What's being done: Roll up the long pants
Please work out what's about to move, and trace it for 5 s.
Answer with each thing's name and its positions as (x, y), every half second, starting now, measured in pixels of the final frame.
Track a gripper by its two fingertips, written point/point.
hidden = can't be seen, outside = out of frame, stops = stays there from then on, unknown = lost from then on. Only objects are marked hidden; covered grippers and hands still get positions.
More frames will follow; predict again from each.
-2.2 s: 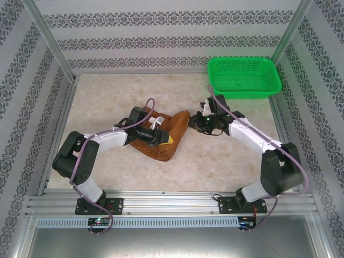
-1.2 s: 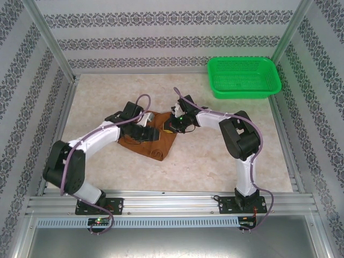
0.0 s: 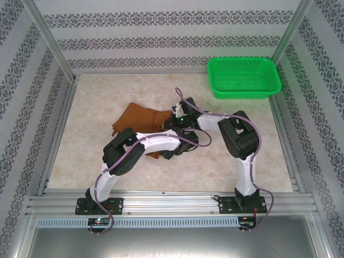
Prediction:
brown pants: (144, 128) (151, 133) (158, 137) (159, 137) (156, 136) (153, 135) (154, 135) (154, 134) (155, 135) (157, 136) (160, 135)
robot's left gripper: (153, 143)/(159, 151) (162, 145)/(163, 146) (174, 155)/(175, 156) (164, 147)/(166, 147) (162, 150)/(163, 149) (160, 148)/(161, 147) (161, 148)/(162, 147) stops
robot's right gripper: (163, 129)/(163, 129) (165, 124)/(170, 127) (188, 106)/(195, 112) (188, 111)/(196, 117) (164, 128)/(176, 132) (159, 128)/(171, 131) (169, 127)/(170, 127) (168, 118)/(172, 119) (162, 121)/(162, 121) (160, 120)/(168, 123) (171, 131)/(181, 135)

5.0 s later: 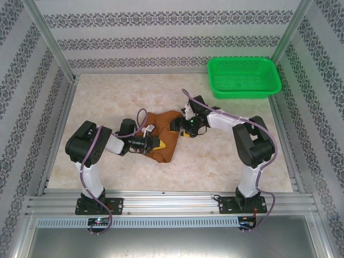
brown pants: (160, 135) (157, 133) (154, 130) (159, 129) (157, 138) (154, 138) (154, 136) (158, 134) (164, 134) (169, 132) (173, 129)
robot's left gripper: (164, 148)/(165, 147) (164, 146)/(165, 145) (163, 142)/(164, 141) (162, 141)/(164, 140) (146, 132)/(156, 136) (164, 149)/(172, 159) (153, 145)/(160, 155) (152, 144)/(155, 148) (158, 149)/(161, 152) (176, 152)/(179, 153) (180, 147)/(182, 146)
robot's right gripper: (170, 131)/(181, 135) (165, 127)/(177, 132) (160, 121)/(169, 127) (173, 126)/(174, 127) (168, 136)/(170, 137) (166, 138)/(168, 139) (166, 139)/(168, 140) (172, 132)/(173, 133) (177, 126)/(186, 133) (192, 109)/(203, 116) (192, 117)/(203, 125)

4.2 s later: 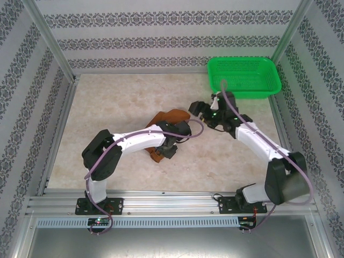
brown pants: (167, 133) (171, 131) (175, 128) (179, 125) (177, 122) (177, 123) (173, 120) (177, 113) (189, 85) (212, 64) (235, 66)
robot's left gripper: (163, 150)/(166, 153) (179, 150)/(182, 150) (181, 145)/(182, 143) (178, 141)/(179, 138) (176, 136)/(177, 134) (177, 136)/(177, 134) (175, 134)/(175, 131) (171, 123)/(176, 117) (147, 112)/(150, 110) (151, 119)/(152, 118) (151, 116)/(153, 114)
robot's right gripper: (189, 110)/(199, 118) (192, 115)/(203, 123) (188, 120)/(200, 127) (177, 122)/(190, 126) (173, 121)/(189, 122) (173, 119)/(188, 123) (174, 119)/(176, 120) (178, 117)/(181, 119) (182, 105)/(186, 107) (222, 61)/(225, 64) (246, 60)/(248, 64)

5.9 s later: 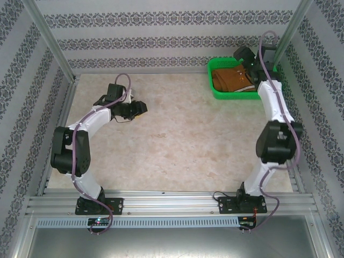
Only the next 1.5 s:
robot's left gripper: (142, 113)/(147, 110) (99, 105)/(108, 102) (93, 118)/(112, 115) (100, 123)/(119, 123)
robot's right gripper: (240, 53)/(251, 67) (213, 92)/(233, 95) (214, 111)/(233, 111) (213, 115)/(233, 113)

